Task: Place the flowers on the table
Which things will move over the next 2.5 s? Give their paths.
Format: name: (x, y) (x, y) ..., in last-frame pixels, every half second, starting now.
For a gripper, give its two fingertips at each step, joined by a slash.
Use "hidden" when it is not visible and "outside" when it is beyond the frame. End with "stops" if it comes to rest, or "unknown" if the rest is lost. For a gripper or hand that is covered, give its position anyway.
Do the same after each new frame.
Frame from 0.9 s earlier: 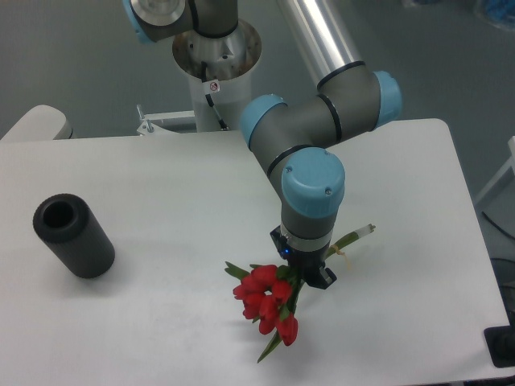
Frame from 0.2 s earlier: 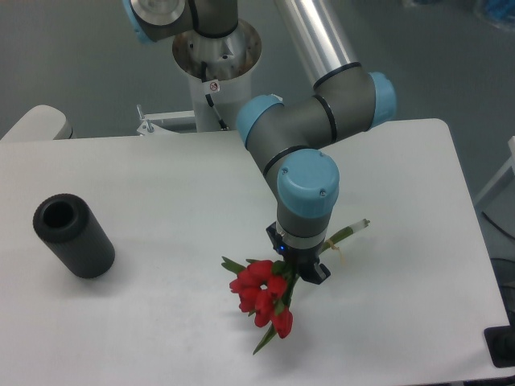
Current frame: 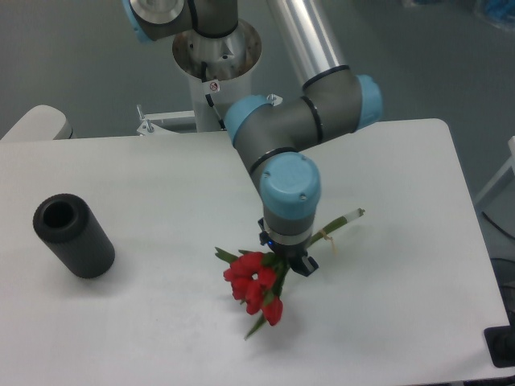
bouquet of red tulips: (278, 267) (260, 244) (257, 250) stops
gripper: (291, 262)/(289, 260) (271, 239)/(268, 235) (278, 252)/(256, 219) (287, 258)/(263, 224) (303, 270)/(277, 235) (324, 293)/(297, 257)

